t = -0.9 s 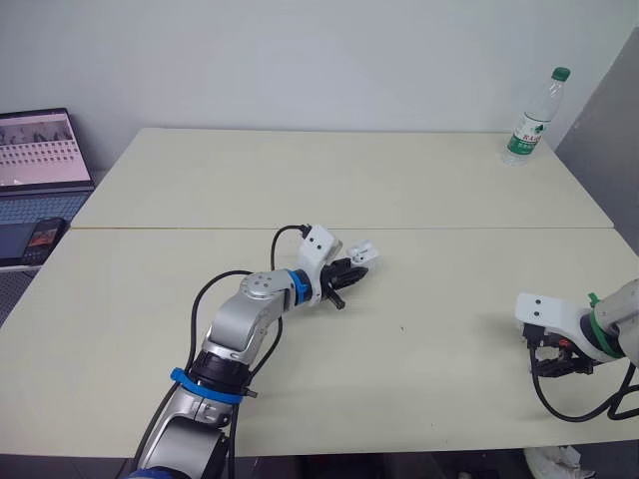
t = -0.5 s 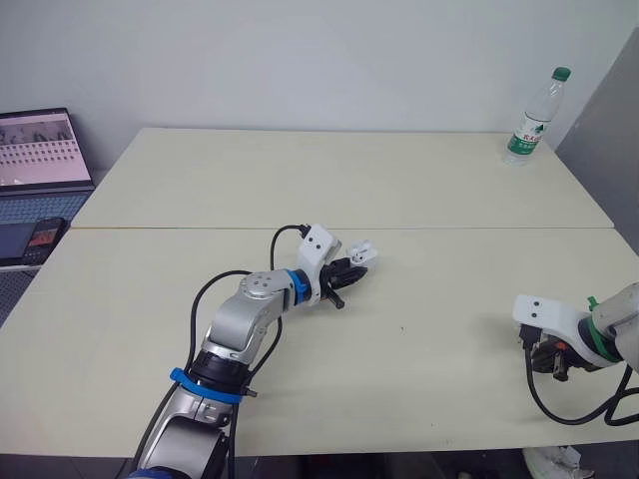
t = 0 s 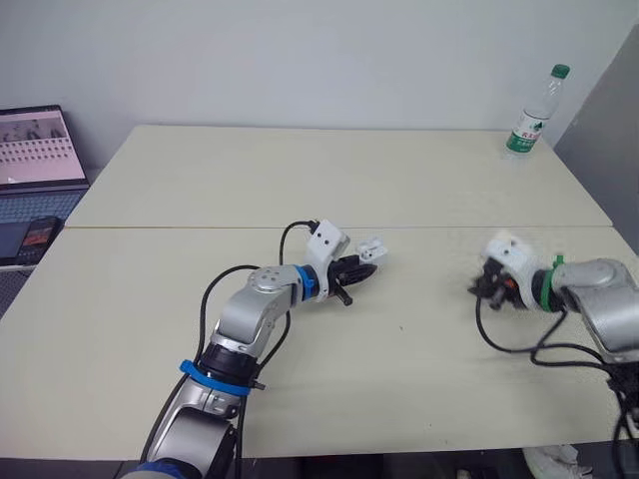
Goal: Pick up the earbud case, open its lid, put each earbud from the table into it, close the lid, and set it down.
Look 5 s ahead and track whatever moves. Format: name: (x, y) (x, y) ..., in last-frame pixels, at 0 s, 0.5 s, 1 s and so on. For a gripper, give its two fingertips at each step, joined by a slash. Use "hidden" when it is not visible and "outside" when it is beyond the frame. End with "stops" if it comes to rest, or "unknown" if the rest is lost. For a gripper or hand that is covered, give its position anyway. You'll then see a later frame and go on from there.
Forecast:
white earbud case: (372, 251) (389, 249) (393, 249) (396, 248) (395, 249) (395, 262) (407, 290) (408, 299) (401, 304) (395, 310) (390, 314)
white earbud: hidden (413, 233) (408, 233) (403, 236) (401, 246) (402, 258) (415, 288) hidden hidden hidden hidden
white earbud: (366, 254) (383, 250) (387, 250) (389, 250) (388, 251) (388, 263) (398, 291) hidden hidden hidden hidden
left gripper: (377, 266)/(368, 256) (394, 263)/(385, 253) (399, 263)/(390, 253) (402, 263)/(393, 252) (401, 264)/(392, 254) (399, 278)/(392, 266) (409, 310)/(404, 294) (410, 312)/(405, 296) (403, 316)/(398, 302) (396, 307)/(381, 284) (389, 299)/(366, 268)
right gripper: (468, 290)/(471, 284) (408, 236)/(415, 229) (403, 236)/(410, 228) (397, 238)/(406, 227) (395, 242)/(414, 221) (418, 229)/(435, 214) (423, 272)/(426, 268) (412, 275)/(414, 271) (433, 282)/(435, 279) (443, 298)/(445, 294) (451, 310)/(453, 306)

